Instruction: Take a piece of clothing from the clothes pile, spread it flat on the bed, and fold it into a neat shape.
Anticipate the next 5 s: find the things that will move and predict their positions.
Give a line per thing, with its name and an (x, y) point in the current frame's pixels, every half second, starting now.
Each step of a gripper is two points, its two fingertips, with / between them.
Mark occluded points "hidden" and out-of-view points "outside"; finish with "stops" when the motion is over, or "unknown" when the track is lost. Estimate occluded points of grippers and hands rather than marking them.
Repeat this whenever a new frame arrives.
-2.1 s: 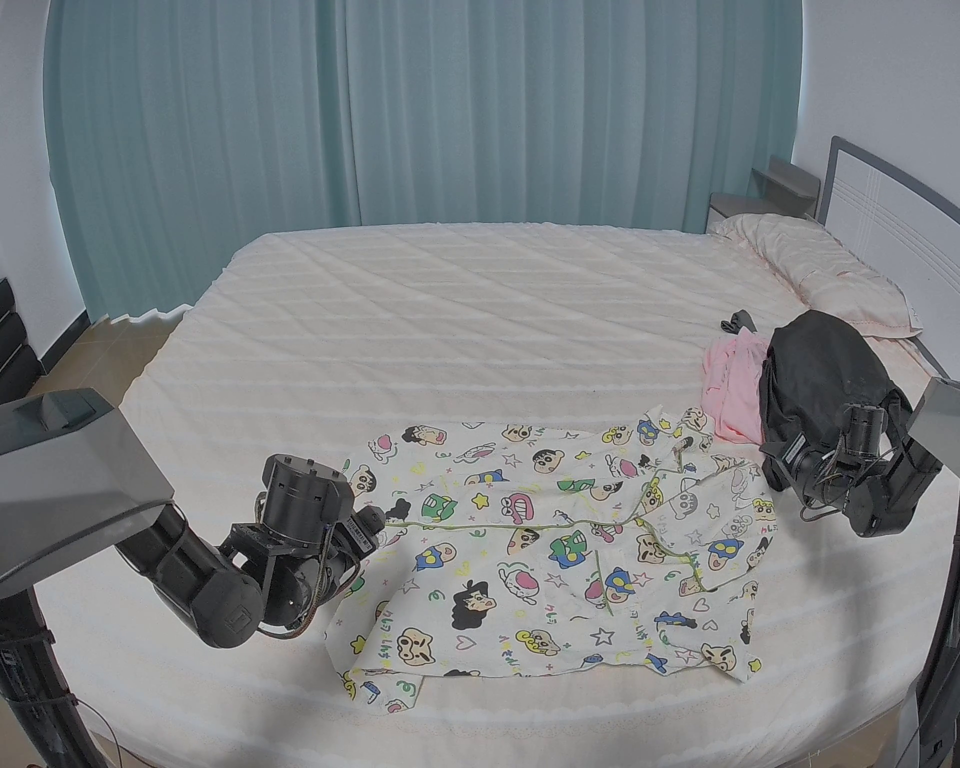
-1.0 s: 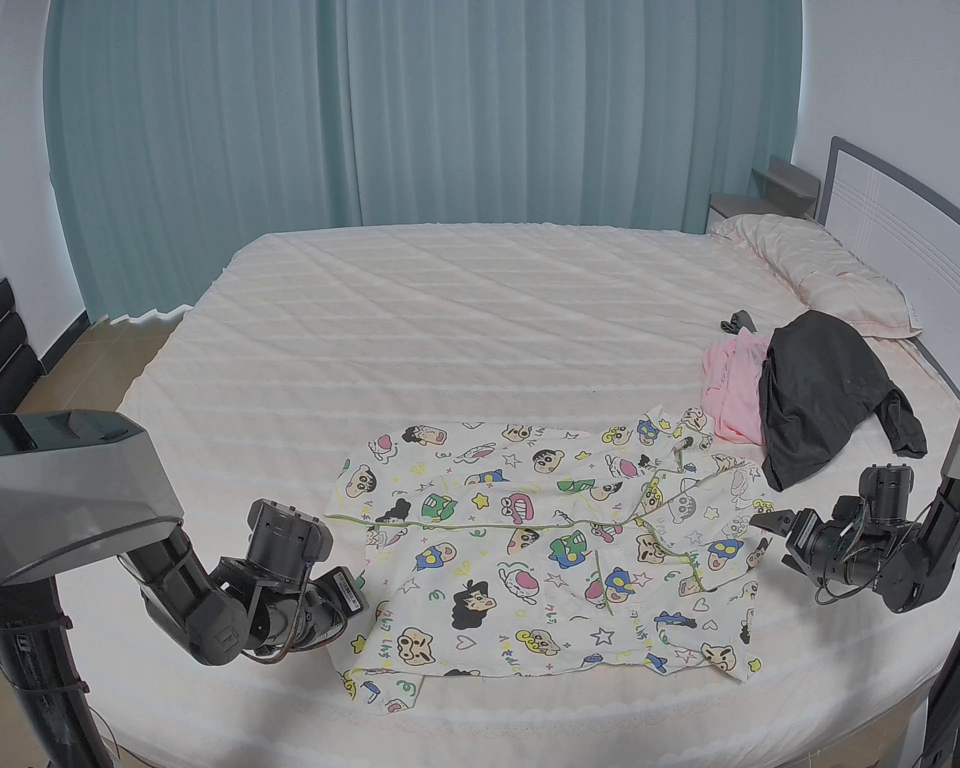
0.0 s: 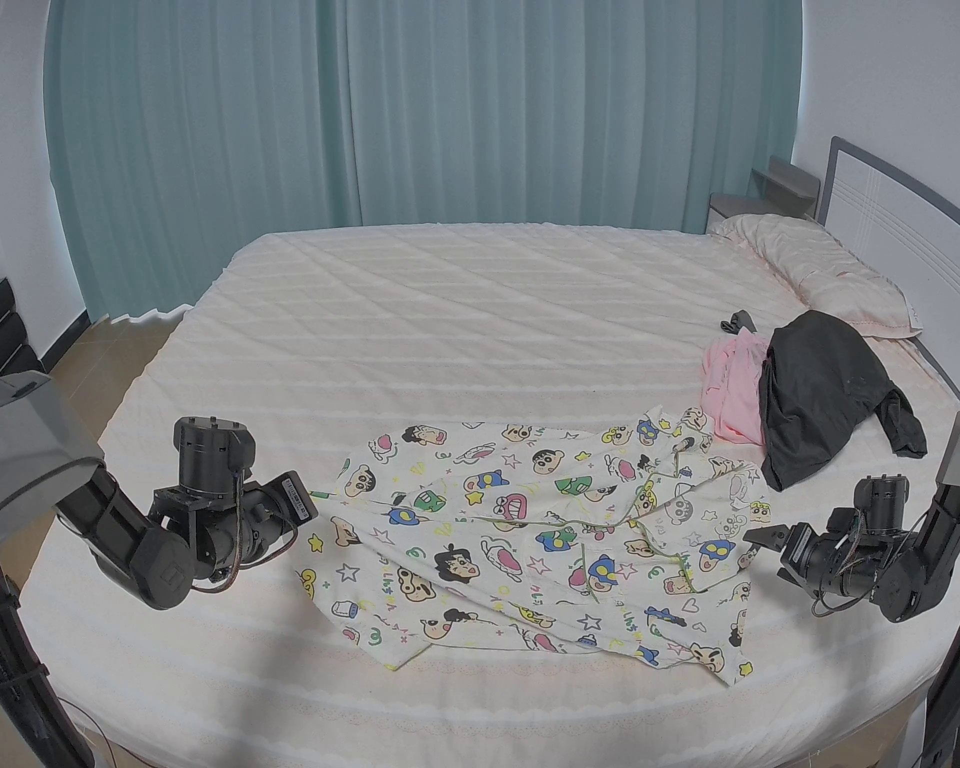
robot's left gripper: (298, 500)/(300, 499) (307, 445)/(309, 444) (285, 491)/(347, 460) (277, 564)/(339, 528) (284, 581)/(346, 543) (285, 588)/(348, 552) (288, 594)/(351, 559) stops
robot's right gripper: (748, 536)/(780, 571) (739, 561)/(775, 585) (726, 605)/(763, 618) (703, 608)/(739, 620) (694, 621)/(711, 625) (735, 571)/(737, 572) (753, 528)/(758, 534) (759, 553)/(791, 575) (736, 593)/(770, 606) (724, 620)/(754, 626) (740, 626)/(741, 626)

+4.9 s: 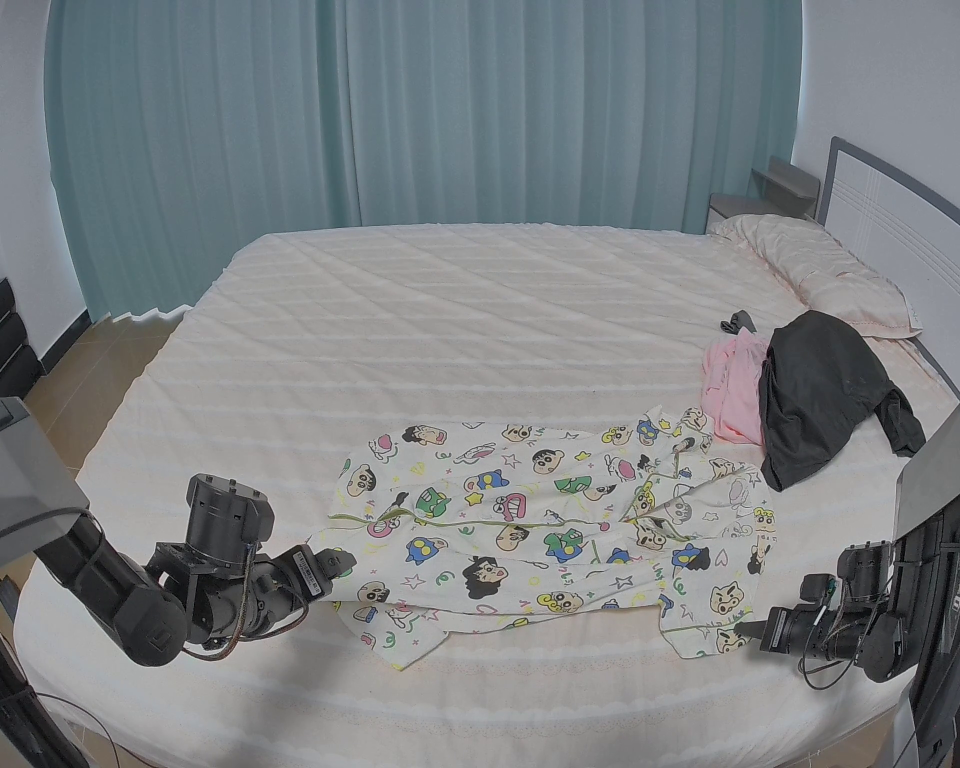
robot's left gripper: (288, 596)/(351, 562) (295, 614)/(363, 585) (323, 644)/(398, 624) (365, 629)/(439, 598) (383, 632)/(454, 600) (343, 611)/(409, 579) (364, 570)/(373, 565) (363, 516)/(366, 515) (330, 532)/(385, 496) (313, 589)/(370, 554) (366, 626)/(429, 596)
robot's right gripper: (738, 628)/(740, 628) (761, 582)/(762, 583) (795, 553)/(797, 554) (823, 542)/(823, 542) (838, 523)/(839, 524) (837, 523)/(838, 524) (834, 529)/(835, 530) (828, 529)/(829, 530) (825, 533)/(826, 534) stops

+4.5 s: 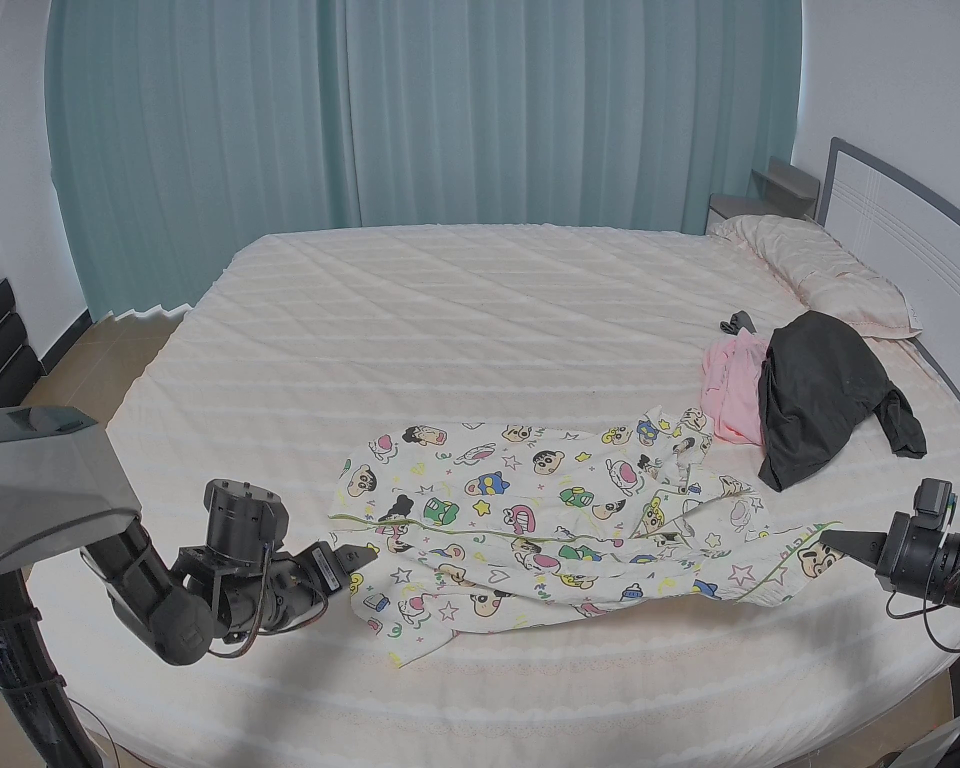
white cartoon-print pajama shirt: (555, 526) (555, 526) (555, 526) (553, 526) (548, 524) (557, 505) (557, 489) (547, 551) stops
robot's left gripper: (313, 589)/(370, 554) (366, 626)/(429, 596) (368, 638)/(430, 608) (382, 624)/(391, 619) (368, 605)/(371, 604) (327, 520)/(330, 518) (294, 452)/(297, 450) (283, 574)/(286, 572) (300, 634)/(303, 633) (315, 612)/(369, 602) (322, 619)/(379, 621)
robot's right gripper: (824, 534)/(825, 535) (822, 535)/(823, 536) (821, 537)/(822, 539) (821, 539)/(822, 540) (822, 538)/(823, 539) (829, 514)/(830, 515) (838, 516)/(839, 518) (820, 612)/(822, 613) (810, 664)/(811, 665) stops

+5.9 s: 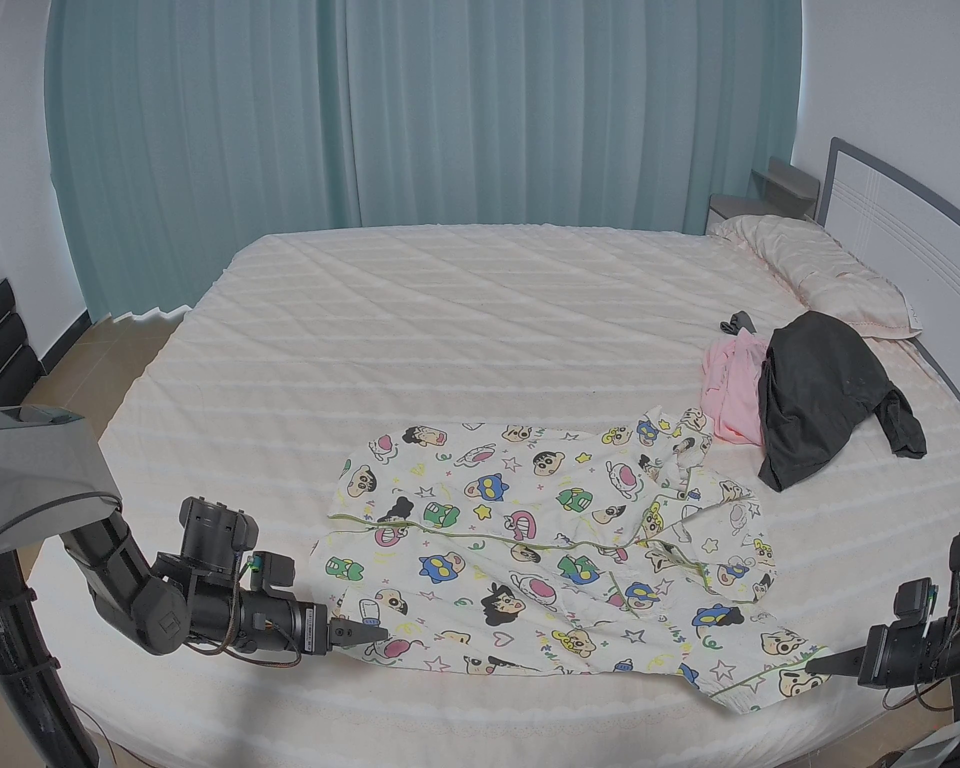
white cartoon-print pajama shirt: (550, 556) (550, 556) (550, 556) (550, 556) (549, 557) (545, 563) (540, 577) (537, 587) (534, 595) (532, 603) (532, 606)
robot's left gripper: (329, 628)/(385, 634) (326, 616)/(382, 626) (342, 616)/(397, 632) (348, 617)/(394, 629) (344, 638)/(346, 638) (319, 675)/(321, 676) (303, 717)/(306, 718) (298, 735)/(300, 737) (293, 755)/(295, 757) (290, 766)/(292, 767) (265, 754)/outside
robot's right gripper: (809, 664)/(810, 665) (809, 665)/(810, 666) (808, 665)/(810, 665) (808, 666)/(809, 666) (808, 666)/(810, 666) (806, 678)/(808, 678) (798, 714)/(799, 714) (800, 719)/(802, 719) (787, 739)/(790, 739) (777, 762)/(779, 761) outside/(796, 762)

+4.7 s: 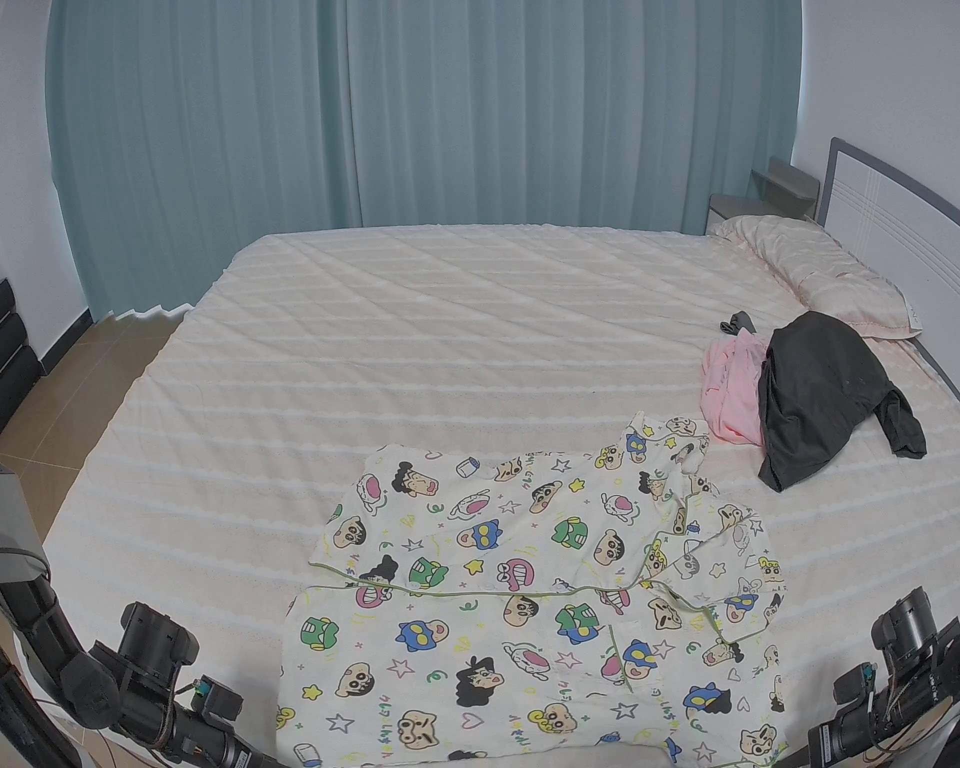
white cartoon-print pajama shirt: (531, 606) (532, 606) (533, 606) (533, 606) (533, 598) (532, 579) (531, 556) (521, 553) (483, 562) (483, 572) (484, 581)
robot's left gripper: outside (256, 743)/outside (250, 691)/(297, 687) (277, 666)/(324, 653) (277, 682)/(325, 670) (276, 688)/(325, 678) (278, 685)/(326, 675) (280, 687)/(329, 677) stops
robot's right gripper: (775, 767)/(778, 766) outside/(801, 755) (787, 627)/(828, 640) (765, 531)/(805, 550) (750, 542)/(790, 560) (743, 529)/(783, 550) (741, 515)/(779, 538) (741, 503)/(779, 528) (731, 502)/(770, 527) (701, 518)/(741, 538) (680, 544)/(717, 559)

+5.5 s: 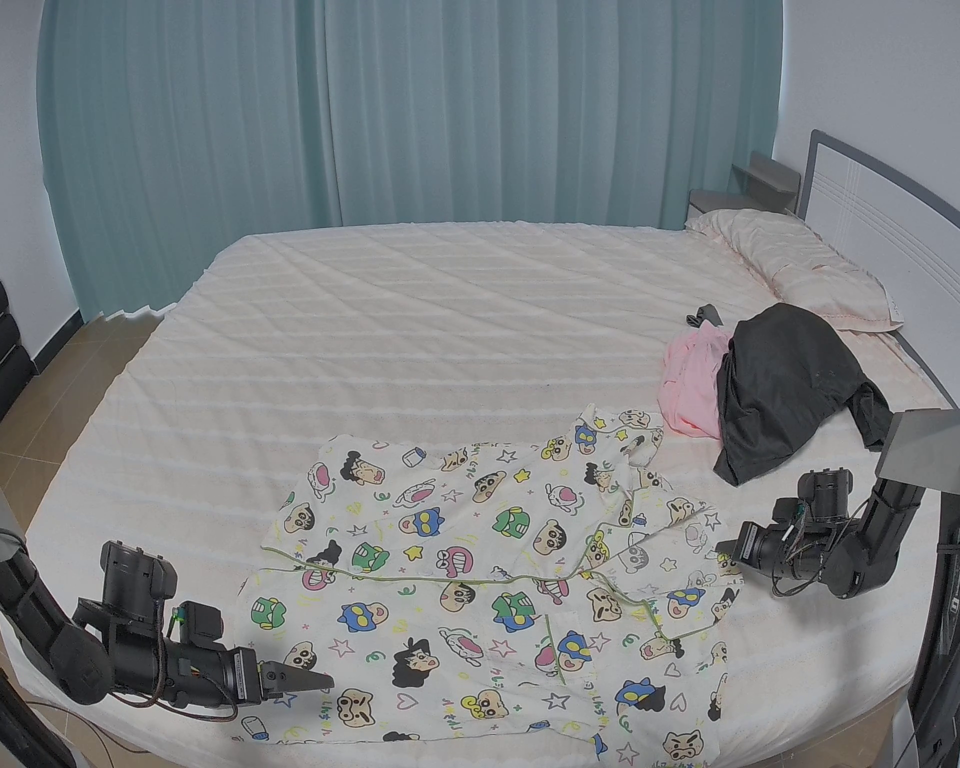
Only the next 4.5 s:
robot's right gripper: (719, 546)/(721, 547) (740, 542)/(742, 544) (735, 541)/(740, 545) (711, 527)/(746, 550) (698, 556)/(705, 559) (732, 540)/(734, 542) (730, 526)/(755, 549) (711, 500)/(747, 527) (617, 513)/(660, 543) (578, 561)/(626, 585)

